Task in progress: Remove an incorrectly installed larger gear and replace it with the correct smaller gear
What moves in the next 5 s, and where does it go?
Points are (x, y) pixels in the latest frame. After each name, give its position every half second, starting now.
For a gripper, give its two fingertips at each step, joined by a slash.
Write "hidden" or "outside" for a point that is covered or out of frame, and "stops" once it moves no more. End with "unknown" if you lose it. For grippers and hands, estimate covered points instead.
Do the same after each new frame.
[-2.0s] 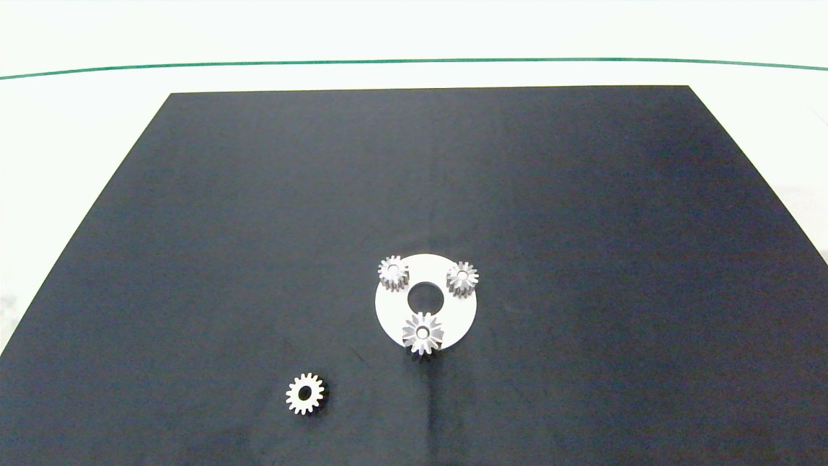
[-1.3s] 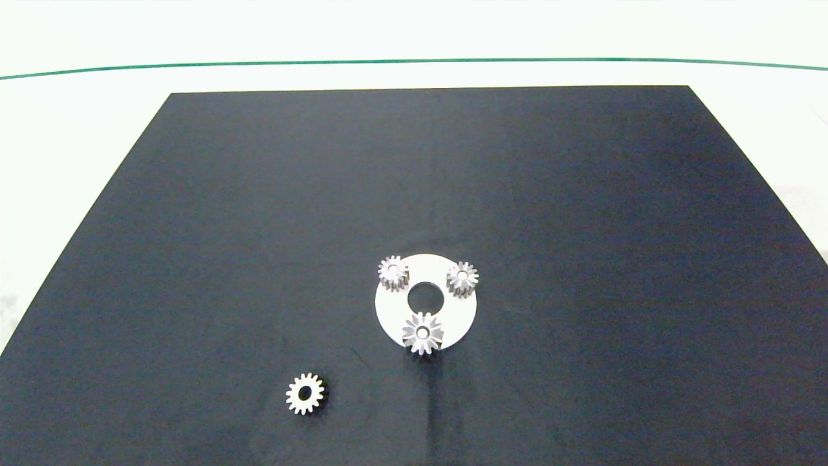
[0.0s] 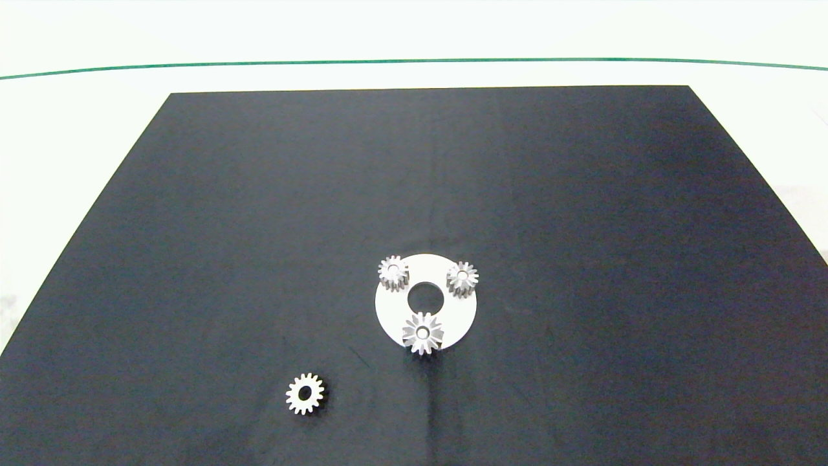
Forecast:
left gripper: outside outside outside outside (31, 333)/(30, 325) (118, 307)/(118, 300) (144, 299)/(145, 291) (131, 296)/(131, 288) (98, 286)/(98, 278) (71, 275)/(71, 268) (53, 269)/(53, 261)
right gripper: outside outside outside outside outside (756, 369)/(755, 363) (707, 352)/(705, 346) (650, 351)/(648, 345) (590, 406)/(591, 401) (519, 380)/(520, 375) (439, 369)/(441, 364)

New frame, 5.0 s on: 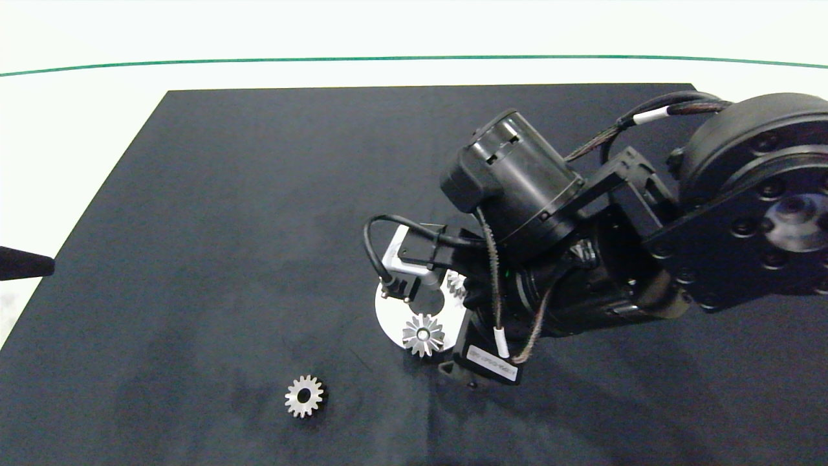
large silver gear: (422, 334) (422, 334) hidden hidden hidden hidden hidden hidden hidden (453, 335) (489, 357)
right gripper: (439, 369)/(441, 364) (405, 379)/(416, 342) (400, 379)/(419, 325) (407, 372)/(426, 317) (413, 362)/(430, 313) (414, 358)/(430, 316) (415, 354)/(430, 318) (423, 356)/(439, 318) (432, 360)/(450, 318) (441, 364)/(461, 317) (478, 384)/(499, 339)

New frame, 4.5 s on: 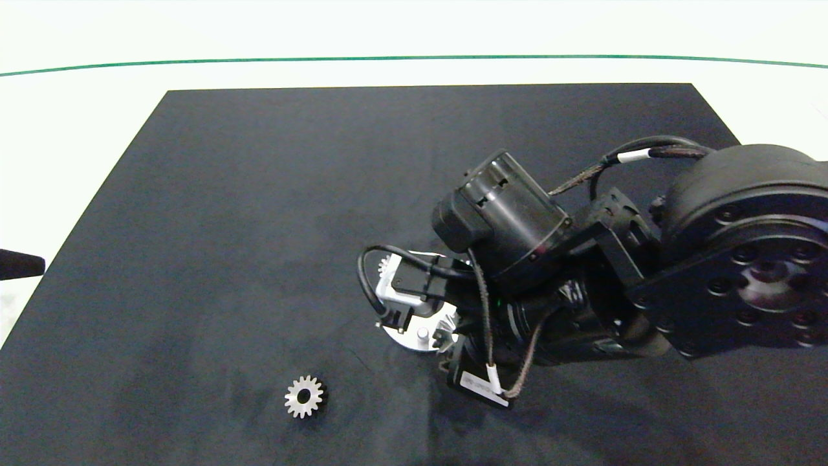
large silver gear: (453, 335) (492, 359) (531, 383) (564, 403) (569, 405) stops
left gripper: (43, 271)/(43, 263) (42, 271)/(42, 263) (42, 272)/(42, 264) (41, 272)/(41, 264) (45, 272)/(45, 264) (83, 289)/(83, 281) (185, 321)/(186, 314) (266, 359)/(266, 350) (300, 384)/(299, 369) (304, 398)/(304, 373) (308, 411)/(308, 375)
right gripper: (441, 364)/(462, 317) (481, 385)/(502, 340) (521, 406)/(541, 364) (554, 425)/(574, 384) (555, 432)/(581, 381) (549, 394)/(554, 379) (613, 322)/(611, 315) (640, 288)/(637, 281) stops

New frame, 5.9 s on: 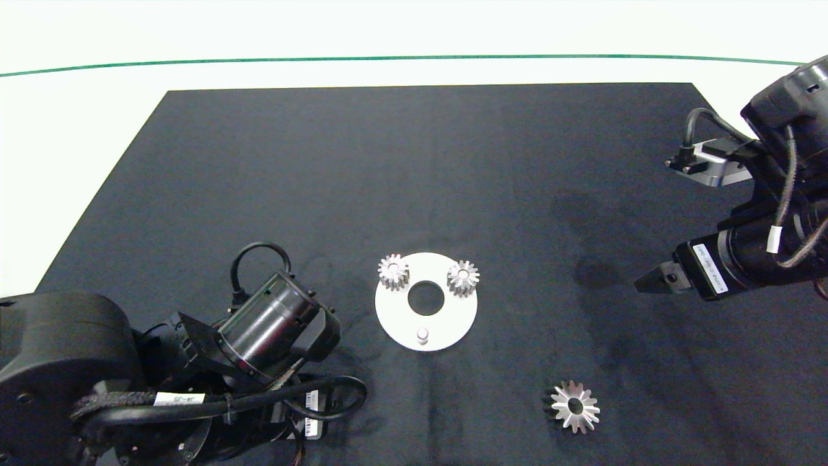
left gripper: (307, 417)/(308, 375) (305, 418)/(306, 375) (305, 417)/(306, 375) (304, 415)/(306, 377) (304, 414)/(305, 379) (321, 406)/(323, 370) (358, 387)/(360, 351) (395, 369)/(398, 333) (421, 358)/(425, 322) (425, 354)/(429, 320) (422, 351)/(426, 317)
right gripper: (637, 289)/(634, 282) (637, 289)/(634, 282) (637, 289)/(634, 282) (637, 289)/(634, 282) (637, 287)/(634, 281) (652, 280)/(650, 273) (687, 267)/(685, 260) (721, 254)/(719, 247) (744, 246)/(742, 238) (750, 245)/(747, 237) (753, 244)/(750, 237)

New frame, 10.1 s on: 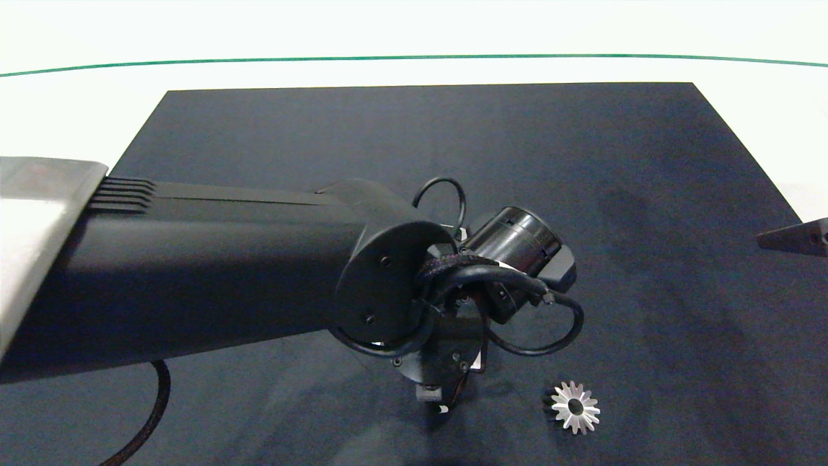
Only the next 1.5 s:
left gripper: (428, 359)/(432, 313) (418, 350)/(422, 305) (322, 301)/(320, 276) (197, 250)/(195, 239)
right gripper: (758, 245)/(757, 237) (759, 245)/(757, 237) (747, 254)/(744, 246) (740, 271)/(737, 263)

